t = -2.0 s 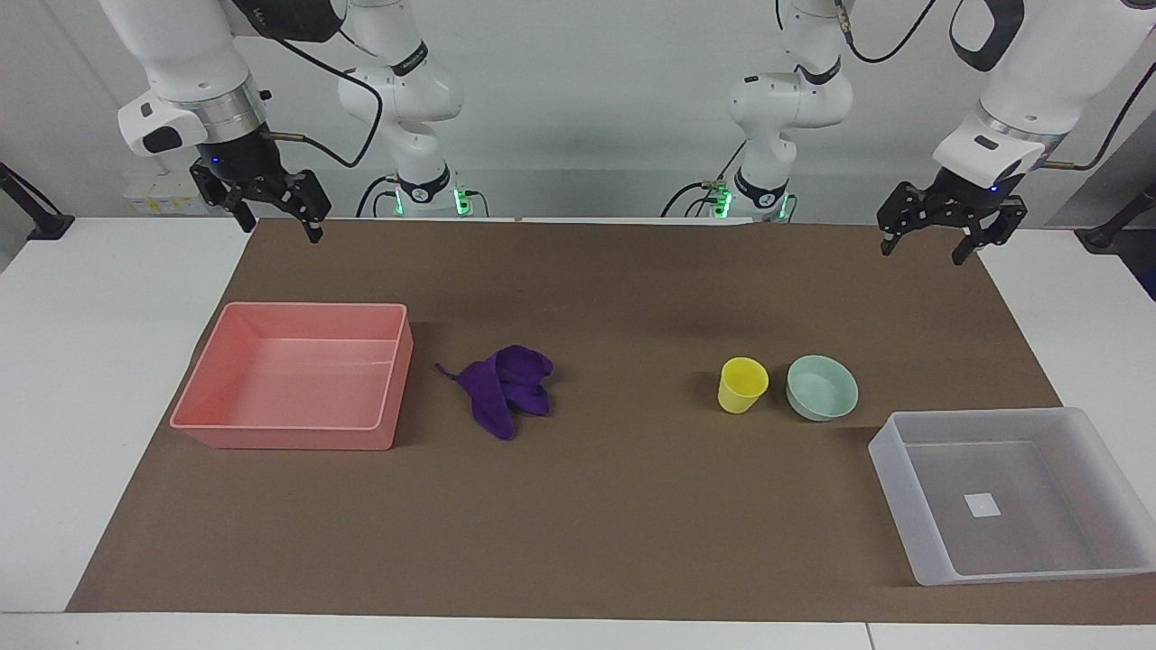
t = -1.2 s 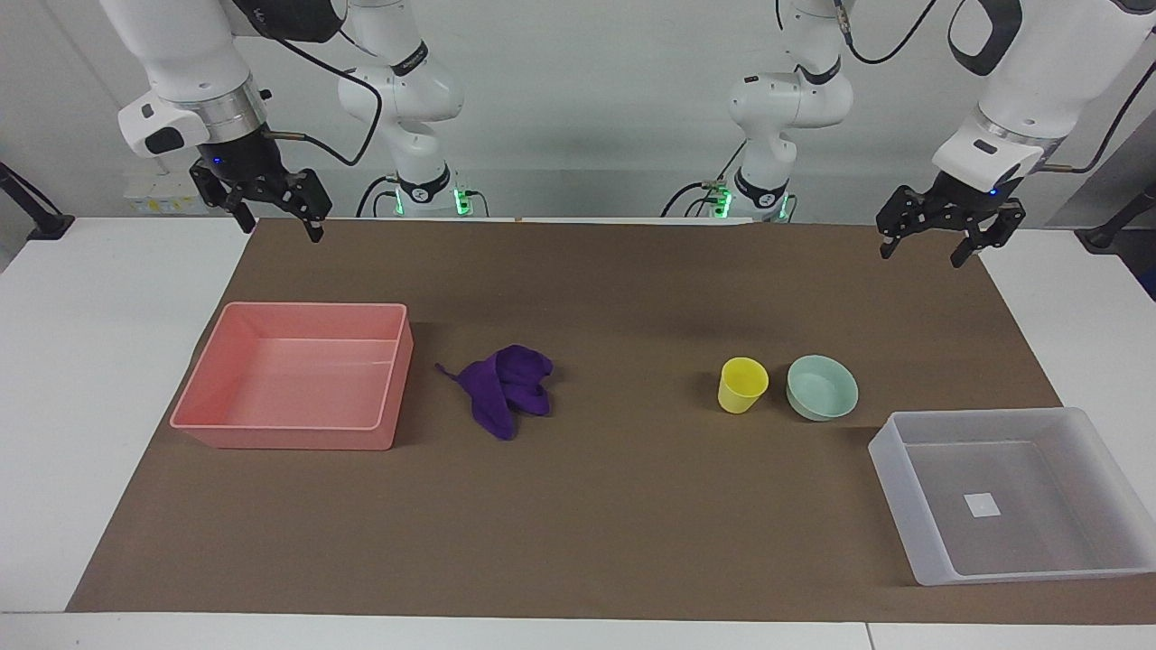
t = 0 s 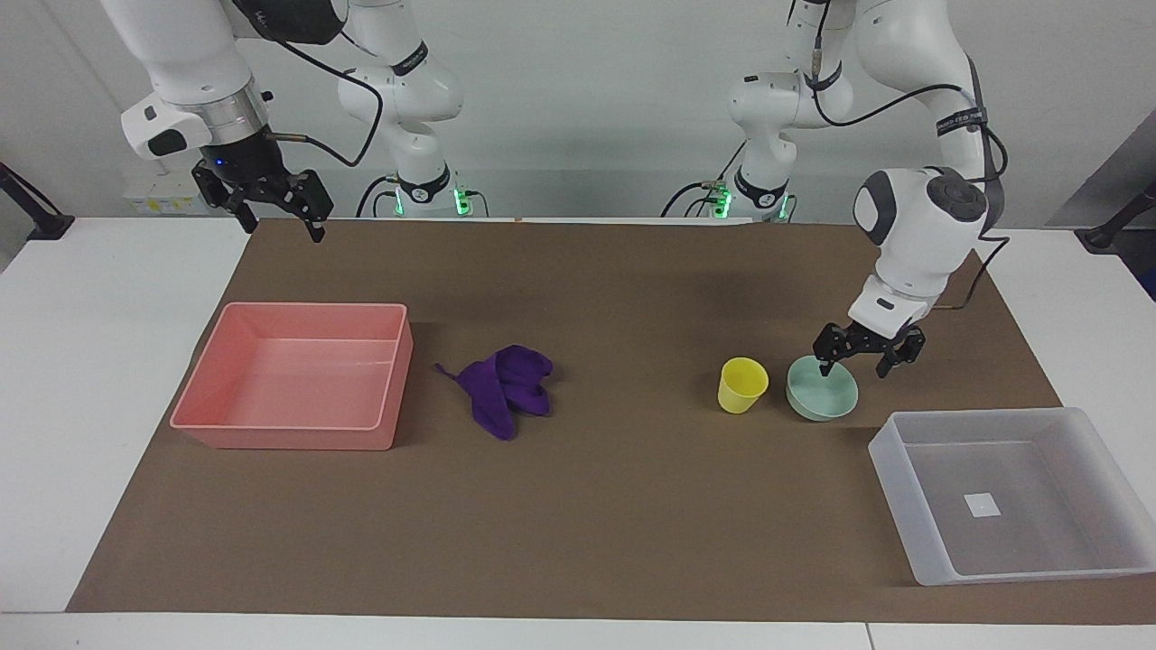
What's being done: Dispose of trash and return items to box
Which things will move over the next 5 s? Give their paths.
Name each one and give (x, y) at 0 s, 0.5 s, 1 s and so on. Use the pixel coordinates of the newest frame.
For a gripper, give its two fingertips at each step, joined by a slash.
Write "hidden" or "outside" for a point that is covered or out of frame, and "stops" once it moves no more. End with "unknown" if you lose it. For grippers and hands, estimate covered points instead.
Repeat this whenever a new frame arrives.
pale green bowl: (822, 388) (822, 389) (822, 398) (865, 386) (936, 398) (990, 441) (1004, 489) (993, 505) stops
robot's left gripper: (826, 375)/(878, 376) (821, 400)/(861, 400) (850, 403)/(853, 403) (894, 390)/(896, 390) (978, 398)/(979, 397) (1032, 456)/(1034, 456) (1040, 492)/(1042, 492) (1024, 503)/(1025, 503) (1025, 504)/(1033, 503) (1026, 484)/(1069, 476) (936, 404)/(994, 402)
robot's right gripper: (254, 228)/(317, 237) (256, 227)/(318, 236) (257, 228)/(319, 236) (257, 228)/(319, 236) (283, 263)/(345, 268) (389, 330)/(448, 331) (448, 373)/(503, 369) (467, 388)/(519, 383) (483, 394)/(533, 387) (502, 394)/(525, 391) (509, 388)/(518, 387)

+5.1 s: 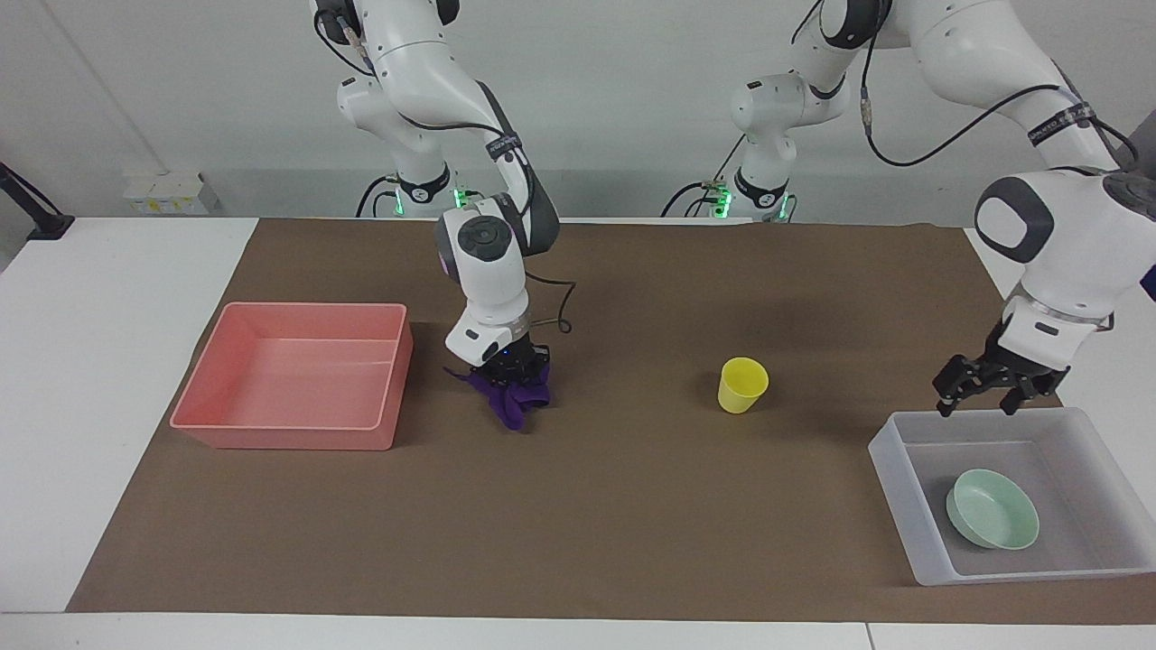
purple cloth: (509, 390) (494, 358) (467, 332) (370, 331) (327, 334) (272, 337) (293, 358) (311, 376) stops
yellow cup: (742, 385) (742, 385) (742, 385) (742, 385) (742, 384) (743, 380) (850, 391) (944, 415) (994, 468) (1011, 477) (1011, 492)
robot's left gripper: (916, 392)/(974, 391) (821, 378)/(876, 380) (762, 372)/(814, 377) (742, 377)/(774, 381) (755, 383)/(757, 383) (806, 387)/(808, 388) (916, 394)/(918, 394) (988, 427)/(990, 427) (1020, 469)/(1022, 469) (1035, 475)/(1037, 475) (1031, 492)/(1033, 492)
robot's right gripper: (507, 382)/(516, 382) (482, 345)/(492, 345) (443, 324)/(453, 325) (349, 329)/(360, 329) (266, 332)/(277, 331) (270, 343)/(281, 342) (295, 365)/(305, 364) (309, 379)/(318, 379) (310, 381)/(320, 380) (290, 379)/(337, 376) (286, 379)/(338, 375)

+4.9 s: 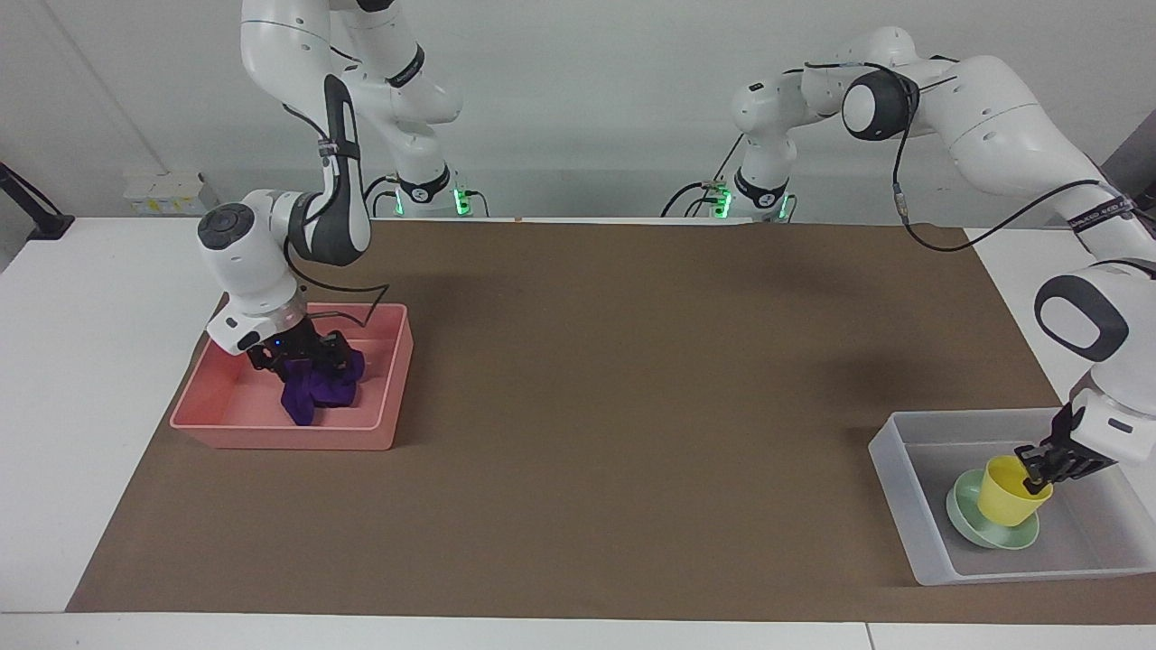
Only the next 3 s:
robot's left gripper: (1034, 490)/(1036, 490) (1029, 493)/(1033, 493) (1017, 487)/(1050, 485) (1018, 456)/(1084, 456) (942, 382)/(1008, 385) (867, 326)/(930, 327) (850, 296)/(912, 300)
robot's right gripper: (287, 378)/(338, 375) (277, 374)/(330, 374) (300, 347)/(354, 350) (291, 298)/(350, 303) (273, 261)/(336, 265) (254, 219)/(320, 224) (257, 220)/(321, 226)

